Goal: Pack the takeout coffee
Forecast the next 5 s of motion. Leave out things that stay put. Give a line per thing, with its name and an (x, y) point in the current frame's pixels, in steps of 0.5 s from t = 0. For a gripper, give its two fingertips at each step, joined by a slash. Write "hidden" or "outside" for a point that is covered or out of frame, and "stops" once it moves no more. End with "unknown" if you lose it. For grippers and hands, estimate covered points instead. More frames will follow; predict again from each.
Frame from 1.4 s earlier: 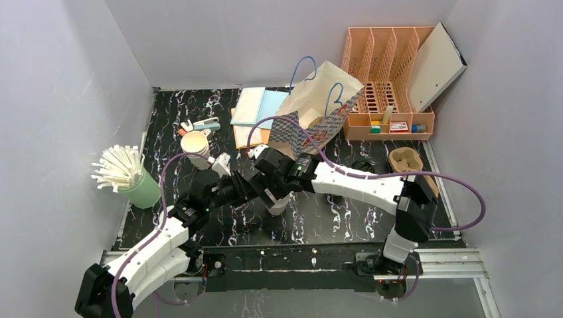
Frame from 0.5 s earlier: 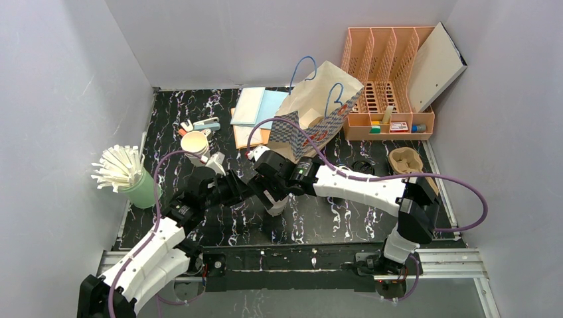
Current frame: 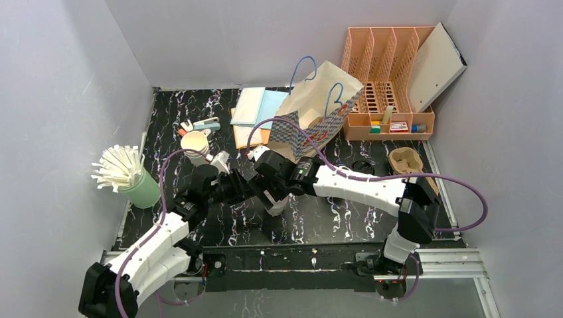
robot's left gripper: (255, 193)/(260, 191) (258, 192)/(261, 191) (258, 192)/(261, 191) (250, 189)/(255, 188) (250, 190)/(255, 189) (249, 187)/(257, 185) (245, 177)/(266, 180) (263, 174)/(279, 193) (272, 179)/(280, 200) stops
robot's right gripper: (264, 202)/(282, 187) (265, 202)/(282, 187) (265, 202)/(282, 186) (265, 204)/(283, 187) (266, 204)/(284, 187) (265, 202)/(284, 184) (284, 186)/(305, 176) (295, 198)/(306, 198) (290, 198)/(297, 200) (287, 200)/(292, 201) (285, 203)/(290, 204)

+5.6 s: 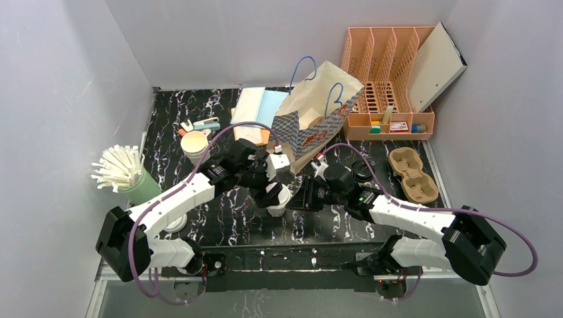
robot's left gripper: (273, 185)/(279, 203) (273, 185)/(279, 203) (273, 185)/(279, 203) (272, 185)/(279, 203) (272, 185)/(279, 203) (268, 181)/(281, 203) (270, 172)/(286, 192) (261, 182)/(271, 185) (265, 190)/(271, 191) stops
robot's right gripper: (286, 205)/(290, 206) (284, 205)/(288, 206) (283, 204)/(286, 205) (284, 204)/(287, 205) (285, 203)/(287, 205) (291, 199)/(298, 201) (290, 191)/(299, 192) (290, 189)/(293, 189) (290, 191)/(293, 191) (289, 192)/(292, 192) (285, 190)/(295, 189)

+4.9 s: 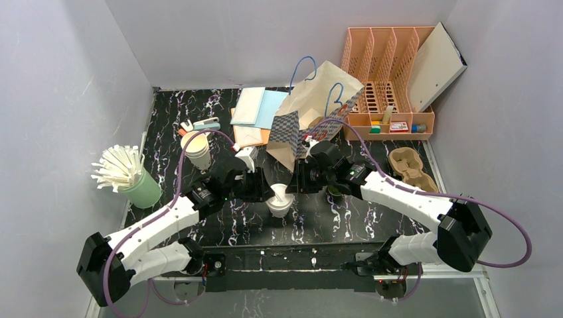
white lidded coffee cup: (279, 200) (279, 200) (279, 201) (280, 202) (281, 202) (283, 199) (293, 195) (295, 153) (296, 134) (299, 128) (301, 121)
checkered paper bag with blue handles: (313, 116) (313, 116) (313, 116) (313, 116) (313, 116) (313, 116) (313, 116) (313, 116) (301, 127) (286, 142) (270, 157)
robot's left gripper: (266, 192)/(274, 193) (245, 176)/(270, 176) (213, 174)/(239, 167) (219, 177)/(244, 171) (219, 177)/(244, 171) (220, 175)/(245, 169) (243, 138)/(264, 132) (267, 102)/(284, 101) (293, 96)/(304, 98) (287, 98)/(288, 98) (262, 137)/(263, 136)
robot's right gripper: (286, 190)/(293, 190) (274, 186)/(295, 178) (270, 197)/(291, 184) (268, 202)/(288, 188) (269, 204)/(289, 189) (271, 201)/(290, 187) (286, 198)/(306, 186) (290, 156)/(313, 145) (306, 128)/(334, 119) (325, 123)/(353, 116) (307, 125)/(333, 116)

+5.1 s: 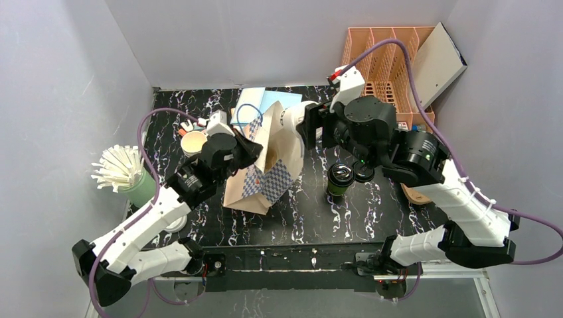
white lidded coffee cup: (302, 119) (287, 119) (280, 116) (302, 108) (300, 115) (291, 117) (284, 117) (284, 120) (284, 123) (283, 125) (277, 139)
checkered paper bag with blue handles: (266, 161) (256, 162) (248, 163) (247, 164) (247, 165) (246, 166) (252, 168) (261, 173) (267, 177) (265, 176) (264, 170)
brown pulp cup carrier: (267, 170) (259, 171) (253, 172) (252, 172) (252, 172) (251, 171) (257, 171) (266, 175) stops
robot's left gripper: (260, 145)/(261, 145) (235, 143)/(253, 134) (220, 100)/(245, 103) (221, 90)/(244, 102) (242, 109)/(254, 122) (238, 110)/(239, 110) (245, 115)/(246, 115) (247, 120)/(261, 118) (248, 117)/(266, 126) (244, 134)/(252, 139) (244, 120)/(245, 121)
robot's right gripper: (298, 125)/(324, 116) (277, 131)/(301, 120) (281, 122)/(305, 112) (305, 116)/(330, 109) (302, 124)/(326, 116) (294, 126)/(317, 116) (290, 127)/(311, 111) (289, 134)/(309, 116) (290, 134)/(310, 116) (290, 133)/(310, 115) (280, 145)/(298, 125)

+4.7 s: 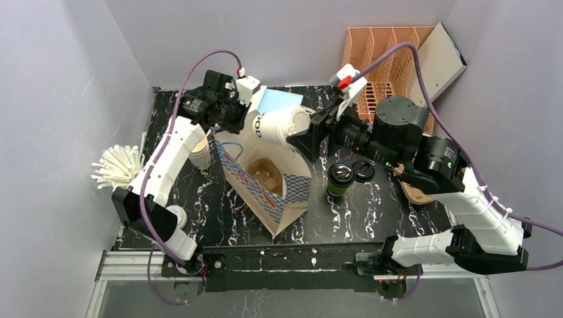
white lidded coffee cup: (281, 127) (274, 150) (274, 161) hidden hidden (294, 170) hidden hidden hidden hidden hidden
checkered paper bag with blue handles: (264, 176) (264, 164) (261, 161) (265, 162) (278, 168) (292, 174) (284, 169) (279, 171) (281, 182) (284, 186) (282, 177)
brown pulp cup carrier: (269, 181) (268, 172) (266, 161) (271, 164) (285, 174) (299, 183) (290, 173) (284, 173) (281, 180) (283, 186) (278, 180)
robot's left gripper: (243, 126)/(244, 127) (247, 120)/(248, 121) (250, 121)/(251, 121) (254, 119)/(255, 119) (262, 107)/(263, 107) (268, 131)/(269, 132) (265, 127)/(267, 127) (257, 138)/(259, 138) (257, 153)/(258, 153) (254, 157)/(255, 157) (248, 148)/(249, 149)
robot's right gripper: (288, 136)/(307, 118) (278, 158)/(295, 138) (273, 172)/(290, 152) (268, 176)/(284, 156) (273, 168)/(290, 151) (290, 174)/(308, 159) (294, 184)/(311, 169) (300, 194)/(317, 178) (293, 192)/(309, 176) (287, 187)/(302, 171) (297, 200)/(311, 183)

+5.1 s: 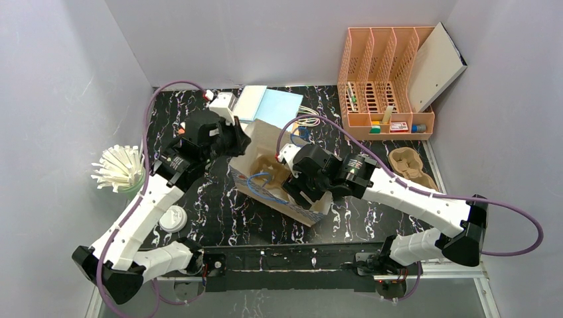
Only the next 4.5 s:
checkered paper bag with blue handles: (281, 174) (286, 165) (289, 160) (289, 160) (289, 162) (289, 163) (289, 164) (289, 167) (289, 182) (290, 191)
brown pulp cup carrier: (276, 177) (277, 160) (276, 155) (277, 157) (276, 162) (276, 165) (278, 167) (276, 172) (280, 186) hidden
robot's left gripper: (249, 138)/(250, 138) (249, 126)/(251, 126) (250, 131)/(252, 131) (250, 134)/(252, 135) (250, 139)/(251, 140) (249, 138)/(250, 138) (250, 137)/(251, 137) (253, 143)/(254, 143) (252, 159)/(254, 160) (248, 158)/(250, 158)
robot's right gripper: (297, 201)/(311, 183) (302, 196)/(317, 179) (299, 180)/(316, 164) (300, 172)/(317, 157) (296, 170)/(313, 155) (298, 183)/(314, 167) (301, 181)/(317, 165) (296, 175)/(312, 159) (299, 189)/(314, 173) (298, 194)/(313, 178)

